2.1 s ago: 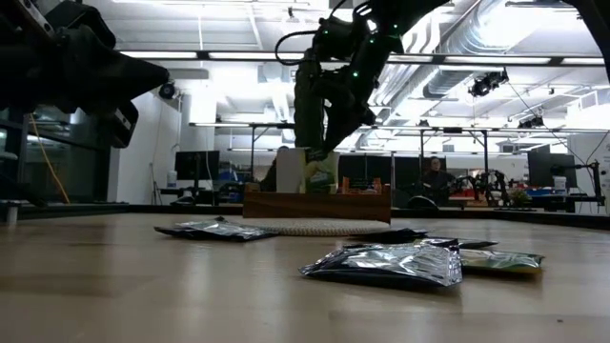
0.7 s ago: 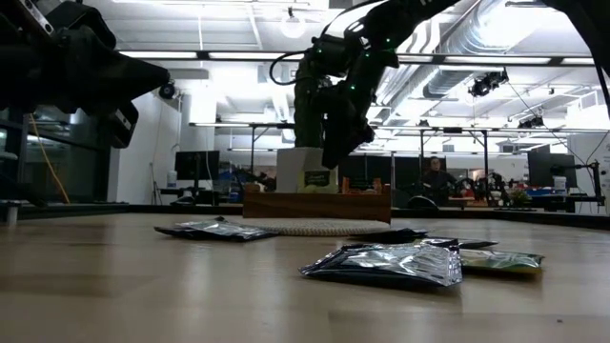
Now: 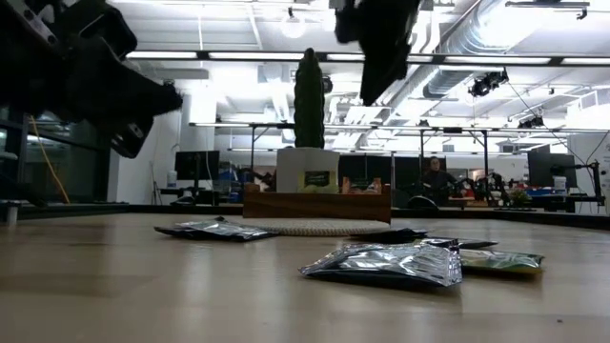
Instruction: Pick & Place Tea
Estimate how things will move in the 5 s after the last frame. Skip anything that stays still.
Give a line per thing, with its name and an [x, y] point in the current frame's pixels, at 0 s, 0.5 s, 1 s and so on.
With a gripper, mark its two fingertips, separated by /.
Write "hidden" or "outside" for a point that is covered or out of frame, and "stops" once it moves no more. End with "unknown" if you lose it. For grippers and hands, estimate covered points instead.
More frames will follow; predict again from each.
yellow-green tea packet: [492, 261] [492, 261] [492, 261] [492, 261] [491, 261] [476, 260] [416, 252] [389, 251] [366, 250] [357, 250] [347, 244]
dark blue foil tea packet: [385, 265] [385, 265] [385, 265] [385, 265] [385, 265] [376, 264] [343, 261] [327, 262] [310, 263] [305, 264] [311, 267]
dark foil tea packet: [225, 229] [225, 229] [225, 229] [225, 229] [225, 229] [205, 229] [105, 229] [111, 229] [114, 229] [108, 229] [106, 229]
dark foil tea packet: [202, 232] [202, 232] [202, 232] [202, 232] [202, 232] [202, 232] [200, 232] [197, 232] [188, 232] [177, 232] [176, 232]
robot's left gripper: [178, 72]/[178, 72] [184, 77]/[184, 77] [244, 98]/[244, 98] [308, 121]/[304, 108] [362, 138]/[360, 90] [361, 159]/[364, 111] [352, 188]/[359, 144] [332, 226]/[346, 193] [296, 254]/[311, 224] [282, 256]/[297, 228] [274, 261]/[288, 235]
robot's right gripper: [364, 102]/[367, 109] [395, 109]/[398, 116] [432, 122]/[432, 123] [482, 175]/[482, 175] [518, 227]/[518, 227] [498, 265]/[498, 265] [422, 251]/[422, 251] [404, 247]/[404, 247] [383, 238]/[383, 238] [389, 244]/[389, 244] [397, 247]/[397, 247]

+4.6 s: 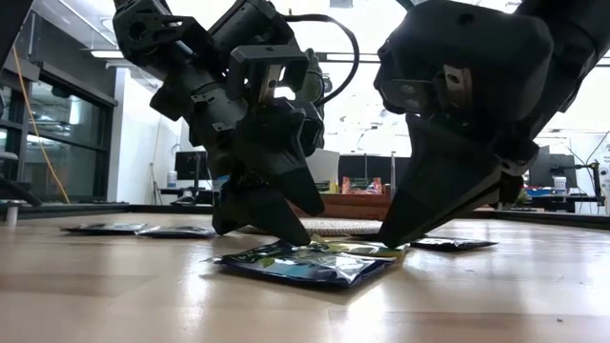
yellow-green tea packet: [357, 250] [345, 242] [332, 235] [334, 236] [315, 233] [305, 181] [305, 99] [309, 121] [313, 142] [316, 164] [316, 172]
dark blue foil tea packet: [305, 264] [312, 267] [320, 271] [321, 272] [314, 272] [310, 272] stops
robot's left gripper: [282, 256]/[296, 228] [274, 262]/[288, 235] [281, 255]/[295, 226] [287, 245]/[290, 238] [283, 236]/[283, 236] [274, 156]/[274, 156] [287, 89]/[287, 89] [283, 122]/[283, 122] [305, 133]/[305, 133] [308, 138]/[308, 138] [308, 150]/[308, 150]
robot's right gripper: [391, 245]/[391, 245] [405, 250]/[405, 250] [360, 232]/[360, 232] [357, 231]/[357, 231] [351, 174]/[351, 174] [471, 109]/[471, 109] [528, 118]/[528, 118] outside outside outside outside

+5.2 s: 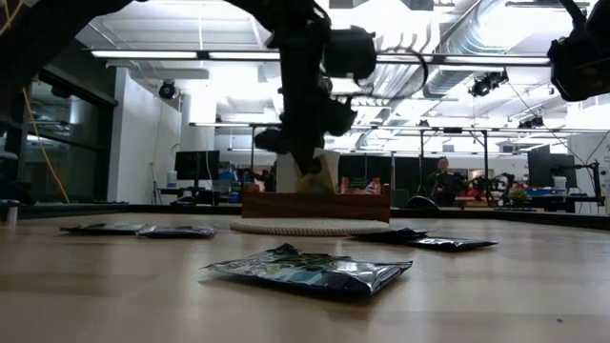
yellow-green tea packet: [316, 175] [314, 180] [311, 185] stops
dark blue foil tea packet: [389, 235] [389, 235] [389, 235] [389, 235] [389, 235] [389, 235] [389, 235] [389, 235] [389, 235] [381, 233] [371, 230]
dark blue foil tea packet: [448, 244] [448, 244] [448, 244] [448, 244] [448, 244] [448, 244] [448, 244] [448, 244] [450, 243] [438, 243] [422, 243]
robot's left gripper: [306, 156]/[306, 156] [304, 162]/[301, 165] [315, 133]/[306, 141] [337, 110]/[333, 111] [336, 81]/[335, 81] [360, 31]/[360, 31] [365, 73]/[365, 73] [342, 116]/[342, 116] [327, 145]/[327, 145] [330, 193]/[332, 190] [340, 181]/[354, 159]
robot's right gripper: outside outside outside [536, 162]/[536, 162] [542, 160]/[542, 160] [499, 147]/[499, 147] [456, 151]/[456, 151] [432, 189]/[432, 189] [423, 224]/[423, 224] [422, 239]/[422, 239] [406, 240]/[406, 240]

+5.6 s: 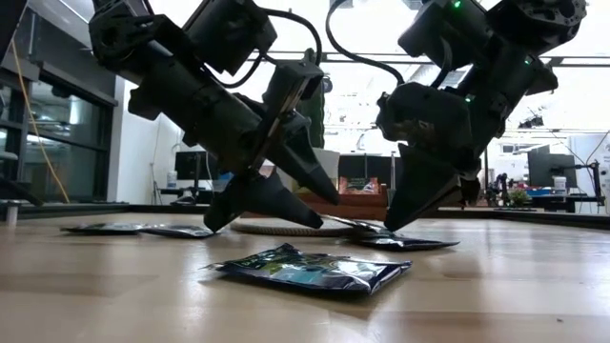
dark blue foil tea packet: [359, 226] [358, 224] [359, 221] [365, 218] [363, 207] [334, 157] [283, 135] [265, 140] [265, 167] [267, 174] [268, 176]
robot's left gripper: [327, 197]/[344, 173] [329, 195]/[346, 172] [333, 190]/[352, 169] [339, 183]/[342, 179] [340, 181]/[340, 181] [314, 112]/[314, 112] [261, 97]/[261, 97] [259, 103]/[259, 103] [264, 136]/[264, 136] [268, 147]/[268, 147] [272, 148]/[272, 148]
robot's right gripper: [389, 229]/[389, 229] [388, 228]/[388, 228] [379, 220]/[379, 220] [378, 219]/[378, 219] [377, 209]/[377, 209] [393, 98]/[393, 98] [443, 101]/[443, 101] [450, 104]/[450, 104] [445, 105]/[445, 105] stops

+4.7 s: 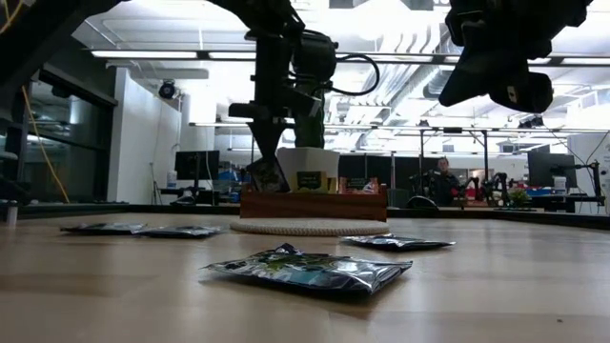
dark blue foil tea packet: [268, 175] [268, 176] [268, 176] [270, 185] [273, 191] [273, 191] [273, 191] [273, 191] [273, 191] hidden hidden
robot's left gripper: [268, 148]/[268, 148] [272, 148]/[272, 148] [266, 147]/[266, 147] [269, 147]/[267, 148] [272, 140]/[266, 143] [293, 82]/[290, 81] [306, 95]/[301, 83] [325, 115]/[320, 93] [328, 161]/[328, 143] [313, 182]/[317, 168] [313, 183]/[318, 168]
robot's right gripper: [443, 105]/[443, 105] [442, 105]/[442, 105] [441, 105]/[441, 105] [441, 105]/[441, 105] [444, 107]/[444, 107] [444, 95]/[444, 95] [413, 158]/[413, 158] [416, 201]/[416, 201] [413, 227]/[413, 227] [404, 231]/[404, 231] [413, 250]/[413, 250]

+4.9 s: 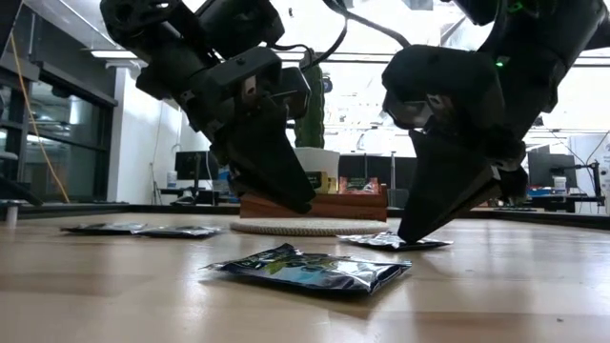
dark blue foil tea packet: [394, 241] [395, 242] [398, 244] [388, 243] [376, 244] [367, 244] [366, 243] [358, 228] [328, 197] [299, 166] [276, 149]
round woven mat: [310, 227] [314, 227] [322, 227] stops
robot's left gripper: [314, 183]/[318, 168] [330, 221]/[339, 203] [338, 216]/[347, 199] [349, 211]/[360, 190] [358, 199]/[367, 176] [353, 197]/[354, 195] [353, 199]/[353, 199] [353, 195]/[353, 195] [317, 136]/[317, 136] [275, 135]/[275, 135] [278, 112]/[278, 112]
robot's right gripper: [414, 249]/[414, 249] [416, 254]/[416, 254] [421, 257]/[421, 257] [402, 248]/[402, 248] [391, 253]/[391, 253] [377, 280]/[377, 280] [380, 251]/[380, 251] [409, 155]/[409, 155] [452, 163]/[452, 163] [460, 167]/[460, 167] [454, 165]/[454, 165]

